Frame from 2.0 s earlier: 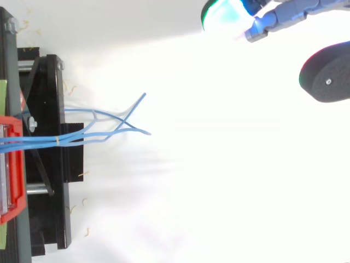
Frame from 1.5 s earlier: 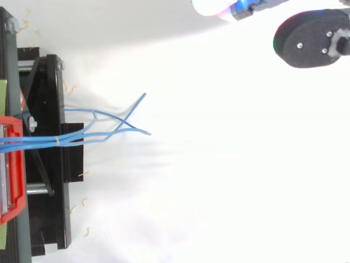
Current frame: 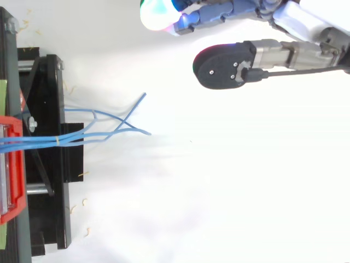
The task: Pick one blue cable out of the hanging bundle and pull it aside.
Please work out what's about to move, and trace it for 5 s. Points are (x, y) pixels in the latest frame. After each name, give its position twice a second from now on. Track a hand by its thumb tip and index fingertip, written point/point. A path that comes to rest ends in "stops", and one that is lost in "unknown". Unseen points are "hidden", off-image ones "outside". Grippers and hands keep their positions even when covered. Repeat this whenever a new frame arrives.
blue cable: (75, 137) (75, 137) (75, 137) (71, 153) (67, 170) (69, 171) (71, 177) (75, 178) (77, 172) (80, 173) (86, 168)
blue cable: (85, 142) (85, 142) (85, 142) (81, 159) (77, 176) (77, 177) (78, 181) (80, 182) (81, 177) (83, 178) (87, 176)
blue cable: (82, 130) (82, 130) (82, 130) (78, 150) (74, 170) (75, 171) (76, 176) (78, 178) (79, 174) (82, 175) (86, 173)
robot hand with glowing fingertips: (194, 66)/(150, 24) (166, 90)/(129, 45) (96, 127)/(70, 87) (81, 170)/(63, 133) (67, 214)/(56, 179) (57, 213)/(51, 182) (51, 214)/(53, 192) (51, 210)/(59, 195) (47, 195)/(67, 192) (56, 207)/(72, 193) (73, 233)/(83, 191)

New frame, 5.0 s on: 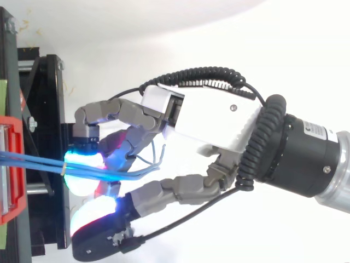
blue cable: (86, 168) (85, 166) (86, 164) (87, 163) (87, 161) (87, 160) (87, 157) (89, 161) (89, 167) (87, 170) (87, 170)
blue cable: (87, 176) (87, 173) (88, 171) (88, 170) (89, 168) (89, 168) (89, 166) (89, 168) (88, 176) (86, 186) (86, 186)
blue cable: (86, 173) (86, 170) (86, 168) (86, 167) (86, 166) (86, 165) (86, 164) (86, 166) (86, 171) (85, 175) (85, 176)
robot hand with glowing fingertips: (73, 233)/(83, 191) (61, 200)/(82, 188) (58, 190)/(82, 186) (57, 186)/(83, 185) (60, 189)/(83, 184) (73, 209)/(83, 184) (50, 174)/(83, 182) (51, 177)/(83, 183) (58, 199)/(83, 185) (68, 223)/(81, 188) (57, 204)/(82, 188)

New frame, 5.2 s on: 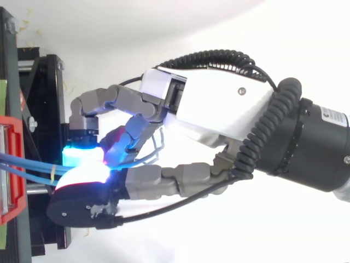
blue cable: (87, 170) (84, 172) (82, 173) (83, 175) (83, 178) (85, 185) (86, 180) (87, 167) (91, 162) (96, 158) (99, 147)
blue cable: (86, 186) (84, 194) (83, 199) (82, 201) (82, 203) (80, 202) (82, 177) (84, 158) (84, 150) stops
blue cable: (85, 176) (83, 183) (82, 188) (81, 193) (80, 198) (75, 183) (74, 144) (73, 133) (72, 123) (74, 126) (74, 126)
robot hand with glowing fingertips: (53, 196)/(82, 187) (57, 224)/(81, 191) (57, 231)/(80, 193) (57, 226)/(79, 194) (56, 221)/(78, 195) (57, 234)/(77, 205) (43, 206)/(84, 201) (57, 181)/(97, 187) (65, 176)/(103, 180) (58, 169)/(100, 176) (65, 146)/(102, 176)

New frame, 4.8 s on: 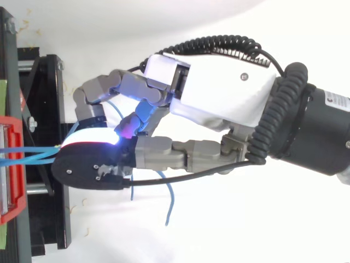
blue cable: (101, 152) (98, 142) (97, 138) (92, 163) (75, 138) (75, 131) (70, 125) (71, 120) (70, 117) (71, 107) (72, 105)
blue cable: (74, 126) (74, 126) (74, 126) (74, 126) (73, 128) (69, 125) (59, 119) (55, 114) (53, 112) (52, 107) (51, 106)
robot hand with glowing fingertips: (56, 157)/(100, 171) (68, 139)/(102, 178) (67, 135)/(97, 178) (69, 182)/(96, 180) (58, 170)/(83, 172) (57, 150)/(83, 162) (49, 145)/(73, 156) (41, 141)/(66, 147) (35, 146)/(62, 145) (29, 111)/(62, 131) (30, 109)/(64, 127)

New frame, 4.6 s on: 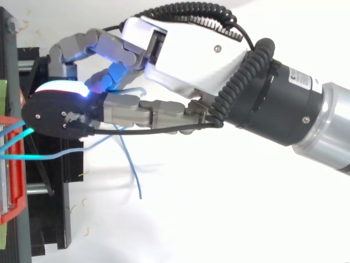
blue cable: (71, 104) (72, 105) (73, 106) (74, 107) (78, 117) (79, 127) (78, 129) (78, 132) (83, 134) (85, 134) (86, 134)
blue cable: (51, 106) (51, 106) (51, 106) (53, 107) (56, 108) (59, 109) (61, 110) (63, 111) (67, 112) (71, 112) (70, 112)
robot hand with glowing fingertips: (27, 102)/(62, 128) (31, 111)/(64, 127) (34, 119)/(67, 126) (38, 122)/(71, 125) (49, 131)/(80, 134) (54, 138)/(83, 143) (58, 138)/(84, 146) (66, 138)/(87, 149) (82, 139)/(99, 152) (87, 139)/(103, 153) (90, 139)/(106, 153)

